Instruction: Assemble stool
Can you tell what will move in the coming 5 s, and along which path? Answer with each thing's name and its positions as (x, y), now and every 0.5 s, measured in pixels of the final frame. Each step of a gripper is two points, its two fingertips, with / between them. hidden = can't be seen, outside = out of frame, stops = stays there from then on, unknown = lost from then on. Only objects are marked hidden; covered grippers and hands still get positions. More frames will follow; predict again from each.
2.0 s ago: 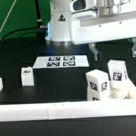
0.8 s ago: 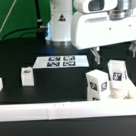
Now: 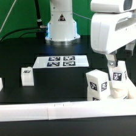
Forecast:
white stool leg: (118, 76) (118, 76) (118, 76) (118, 77) (121, 78) (124, 79) (124, 79) (124, 80) (124, 81) (125, 82) (125, 82)
white stool leg: (98, 85) (98, 85) (98, 85) (98, 85) (97, 84) (96, 83) (95, 83) stops
gripper: (114, 66)/(126, 58) (117, 72)/(122, 63) (115, 73)/(120, 66) (116, 72)/(119, 67) (117, 72)/(127, 69) (117, 71)/(131, 71) (116, 72)/(131, 73) (116, 72)/(127, 74) (120, 71)/(126, 76) (129, 73)/(127, 77) (127, 62)/(133, 70)

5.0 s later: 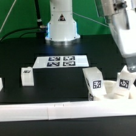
white stool leg: (125, 82) (125, 82) (125, 82) (125, 82) (125, 82) (125, 82) (125, 83) (124, 84) (120, 84) (116, 84) (117, 83)
gripper: (127, 62)/(133, 70) (122, 60)/outside (120, 66)/outside (124, 71)/outside (127, 72)/outside (122, 80)/(132, 70) (123, 77)/(131, 73) (118, 77)/(131, 75) (113, 77)/(128, 78) (112, 76)/(125, 78) (117, 74)/(121, 79)

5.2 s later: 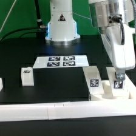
gripper: (118, 74)/(121, 78) (122, 74)/(118, 79) (127, 74)/(121, 77) (129, 63)/(131, 68) (122, 63)/outside (115, 64)/outside (109, 65)/outside (108, 68)/(134, 64) (116, 71)/(126, 65) (112, 78)/(124, 71) (114, 81)/(126, 74)

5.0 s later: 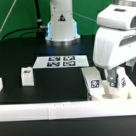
white stool leg: (116, 82) (118, 82) (119, 82) (120, 82) (123, 83) (125, 83) stops
gripper: (114, 81)/(126, 74) (116, 78)/(125, 75) (112, 78)/(126, 78) (114, 77)/(129, 79) (116, 76)/(127, 81) (121, 76)/(124, 80) (125, 77)/(121, 80) (128, 77)/(123, 80) (125, 69)/(130, 73) (122, 66)/outside (123, 64)/outside

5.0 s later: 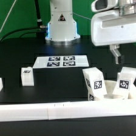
white stool leg: (125, 83) (125, 83) (125, 83) (125, 83) (125, 83) (124, 83) (124, 84) (119, 85) (112, 85) (102, 86) (97, 85)
white stool leg: (95, 83) (95, 83) (95, 83) (95, 83) (95, 83) (94, 82) (94, 81) (93, 78) (93, 75) (101, 72) (105, 72)
gripper: (123, 64)/outside (124, 63)/outside (126, 65)/outside (126, 74)/outside (122, 76)/(124, 68) (122, 85)/(125, 76) (121, 83)/(124, 78) (113, 83)/(123, 81) (103, 80)/(118, 80) (101, 82)/(115, 85) (95, 80)/(103, 85)

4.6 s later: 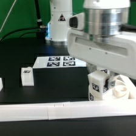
white stool leg: (99, 86) (97, 84) (95, 83) (94, 81) (92, 79) stops
white stool leg: (103, 72) (105, 72) (109, 73) (112, 74) (116, 75) stops
gripper: (99, 81)/(112, 86) (95, 80)/(102, 85) (96, 77)/(94, 83) (96, 77)/(93, 82) (95, 68)/(91, 76) (91, 64)/(87, 71) (79, 63)/(79, 71) (46, 65)/(52, 69) (33, 67)/(49, 71) (18, 68)/(39, 70) (15, 72)/(38, 70)

